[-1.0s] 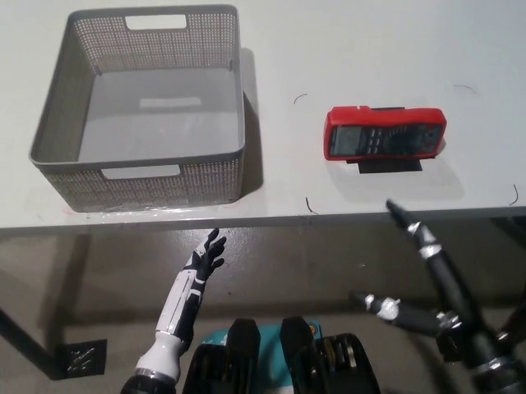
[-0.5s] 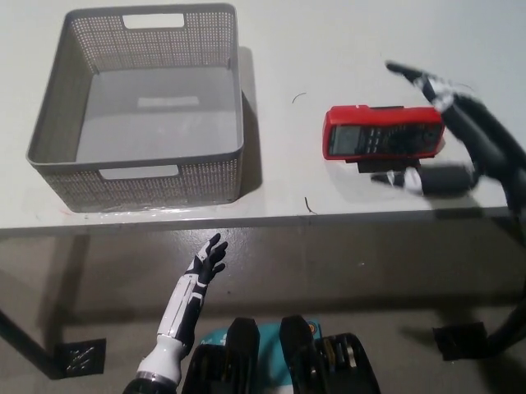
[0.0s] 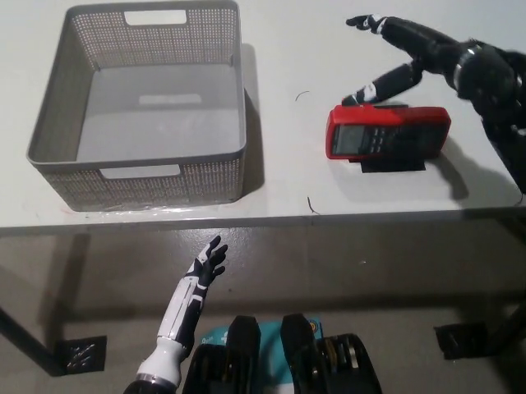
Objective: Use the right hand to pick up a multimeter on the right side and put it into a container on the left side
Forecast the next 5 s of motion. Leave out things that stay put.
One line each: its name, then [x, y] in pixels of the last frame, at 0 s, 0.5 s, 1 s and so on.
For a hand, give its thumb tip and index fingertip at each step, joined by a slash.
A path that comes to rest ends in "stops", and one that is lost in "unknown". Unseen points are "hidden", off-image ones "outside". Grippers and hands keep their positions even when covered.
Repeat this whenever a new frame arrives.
red multimeter: [386, 133] [386, 133] [386, 133] [385, 133] [381, 134] [394, 129] [397, 119] [388, 43] [342, 0] [219, 0] [217, 30]
left robot hand: [209, 263]/[219, 237] [210, 264]/[220, 239] [211, 260]/[221, 234] [211, 258]/[221, 231] [211, 257]/[220, 230] [211, 258]/[221, 232] [211, 259]/[221, 232] [212, 259]/[222, 233] [214, 262]/[225, 236] [224, 265]/[235, 239] [230, 268]/[242, 241]
right robot hand: [344, 102]/[347, 22] [358, 126]/[358, 79] [365, 155]/[364, 100] [368, 162]/[369, 110] [367, 152]/[373, 109] [377, 135]/[400, 98] [384, 106]/[409, 102] [391, 22]/[407, 29] outside outside [214, 42]/[242, 4]

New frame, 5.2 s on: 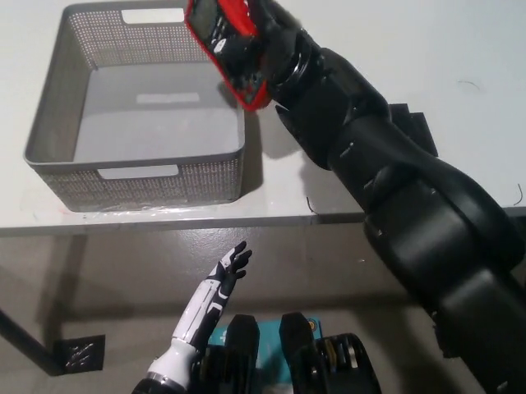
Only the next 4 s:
red multimeter: [228, 45] [220, 4] [177, 12] [157, 56] [136, 155] stops
left robot hand: [232, 269]/[244, 242] [243, 272]/[256, 245] [250, 275]/[263, 247] [252, 273]/[267, 245] [256, 275]/[271, 245] [256, 279]/[270, 248] [253, 283]/[267, 254] [248, 288]/[262, 260] [242, 289]/[256, 261]
right robot hand: [214, 42]/[242, 4] [205, 1]/[233, 0] [150, 2]/[179, 0] [141, 60]/[168, 3] [141, 90]/[170, 25] [194, 50]/[235, 9] [269, 101]/[315, 66] [311, 293]/[343, 225] [316, 389]/[344, 314]

